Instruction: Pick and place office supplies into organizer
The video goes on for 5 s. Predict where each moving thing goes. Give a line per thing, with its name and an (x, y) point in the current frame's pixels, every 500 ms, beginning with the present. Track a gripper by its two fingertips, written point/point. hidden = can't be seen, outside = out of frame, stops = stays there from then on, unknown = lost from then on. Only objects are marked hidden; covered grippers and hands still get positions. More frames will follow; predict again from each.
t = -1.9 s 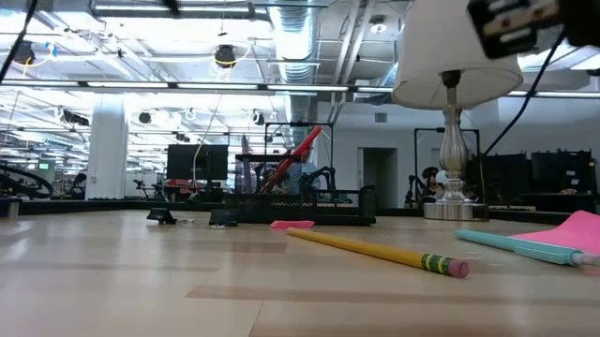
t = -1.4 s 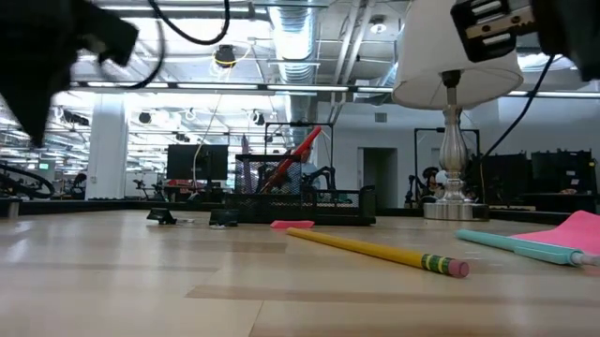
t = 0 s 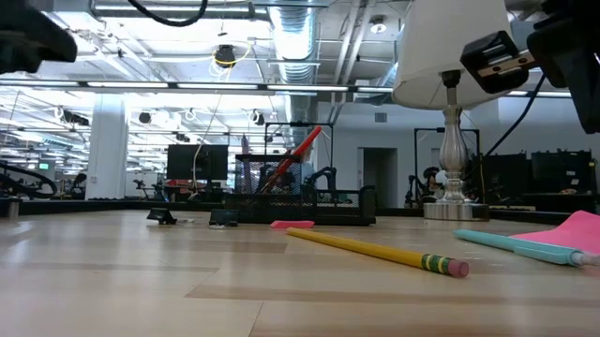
orange pen: hidden hidden hidden hidden hidden hidden hidden hidden (54, 197) (200, 114) (251, 80)
robot's left gripper: outside outside outside outside outside/(17, 216) outside outside outside (126, 180)/(127, 180) (232, 63)/(233, 63) (283, 31)/(283, 31)
robot's right gripper: (597, 129)/(596, 129) (576, 138)/(575, 138) (564, 139)/(563, 139) (536, 142)/(536, 142) (522, 144)/(521, 144) (522, 144)/(521, 144) (522, 144)/(521, 144) (522, 144)/(521, 144) (522, 144)/(521, 144) (525, 146)/(525, 147) (527, 148)/(526, 148)

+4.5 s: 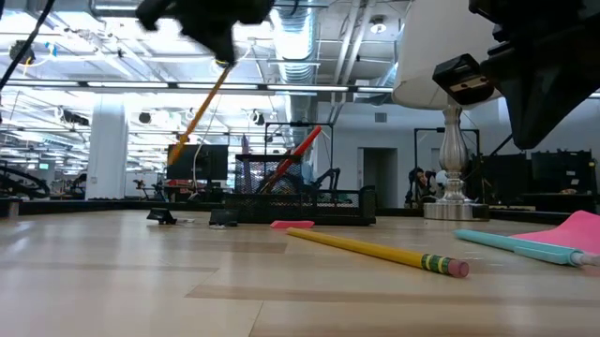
orange pen: (200, 114) (251, 80) (290, 92) (295, 124) (285, 157) (282, 161) stops
robot's left gripper: (232, 63)/(233, 63) (283, 31)/(283, 31) (319, 46)/(319, 46) (322, 81)/(322, 81) (317, 109)/(321, 110) (300, 35)/(305, 36) (186, 16)/(190, 15) (214, 79)/(216, 75) (222, 82)/(224, 77) (221, 84)/(222, 80) (220, 88)/(221, 83)
robot's right gripper: (525, 146)/(525, 147) (527, 148)/(526, 148) (528, 149)/(528, 149) (528, 149)/(528, 149) (528, 149)/(528, 149) (526, 140)/(526, 140) (496, 5)/(496, 5) (539, 92)/(539, 92) (520, 114)/(499, 118) outside/(554, 103) outside/(573, 208)

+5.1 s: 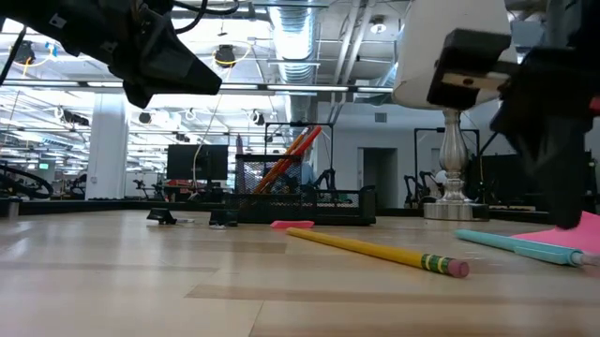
teal pen: (528, 248) (528, 248) (528, 248) (528, 248) (529, 248) (532, 247) (528, 247) (525, 247) (520, 247) (515, 240) (432, 191)
robot's left gripper: (220, 88)/(221, 84) (218, 91)/(219, 87) (218, 92)/(219, 87) (217, 92)/(219, 88) (216, 97)/(217, 93) stops
robot's right gripper: outside/(572, 227) outside/(572, 247) outside/(569, 257) outside/(591, 266) outside/(590, 290) (584, 281)/(581, 280) (576, 279)/(569, 278) (566, 278)/(544, 274) (544, 273)/(524, 271) (536, 273)/(529, 272) (418, 197)/(417, 197)

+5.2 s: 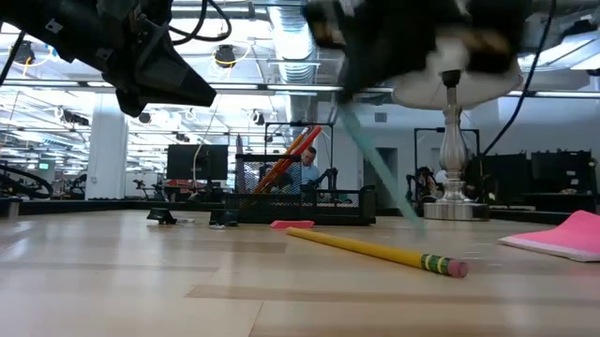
teal pen: (377, 161) (297, 234) (297, 234) (297, 234) (297, 234) (301, 233) (303, 233) (307, 232) (297, 236) (297, 237) (291, 240)
yellow pencil: (378, 251) (108, 282) hidden hidden hidden hidden hidden hidden hidden hidden hidden
black binder clip: (223, 218) (223, 218) (223, 218) (223, 218) (222, 220) (222, 220) (224, 220) (227, 221) (221, 224) (222, 227) (213, 228)
robot's left gripper: (214, 99)/(216, 95) (214, 100)/(216, 95) (226, 144)/(226, 142) (285, 218)/(284, 217) (276, 224)/(272, 224) (287, 207)/(283, 207) (291, 213)/(288, 213) (296, 252)/(293, 252) (292, 259)/(290, 260) (307, 267)/(308, 268) (300, 253)/(302, 253)
robot's right gripper: (341, 100)/(341, 100) outside (300, 22)/(300, 22) outside outside outside outside outside outside stops

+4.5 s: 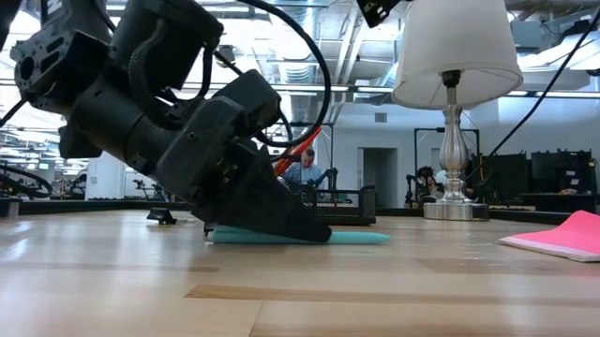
teal pen: (297, 237) (291, 240) (285, 242) (276, 248) (272, 251) (274, 251) (279, 250) stops
black binder clip: (222, 227) (213, 228) (204, 230) hidden hidden hidden hidden hidden hidden hidden hidden
robot's left gripper: (307, 267)/(308, 268) (300, 253)/(302, 253) (293, 256)/(297, 258) (262, 279)/(266, 282) (249, 309)/(255, 314) (261, 307)/(265, 308) (287, 283)/(293, 284) (282, 279)/(296, 280) (242, 304)/(252, 309) (221, 308)/(234, 320) (224, 302)/(237, 312)
robot's right gripper: outside outside outside outside (362, 2)/(362, 2) (362, 2)/(362, 2) outside outside stops

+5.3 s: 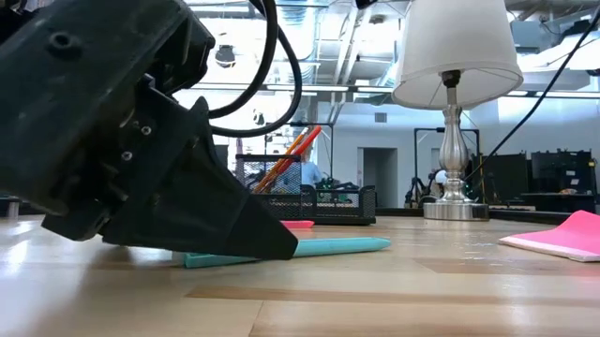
teal pen: (281, 250) (281, 250) (282, 250) (283, 250) (295, 239) (289, 133) (258, 111) (254, 148) (251, 173) (250, 177) (249, 178)
robot's left gripper: (236, 290)/(249, 301) (228, 293)/(240, 304) (230, 305)/(242, 318) (239, 306)/(247, 314) (272, 265)/(275, 267) (282, 109)/(284, 110) (247, 87)/(246, 88) (244, 125)/(242, 126) (254, 142)/(247, 146) (260, 97)/(259, 104) (231, 41)/(236, 44)
robot's right gripper: outside outside outside outside outside (592, 59)/(592, 59) outside (438, 156)/(438, 156) (399, 171)/(399, 171) (411, 112)/(411, 112) (501, 60)/(501, 60)

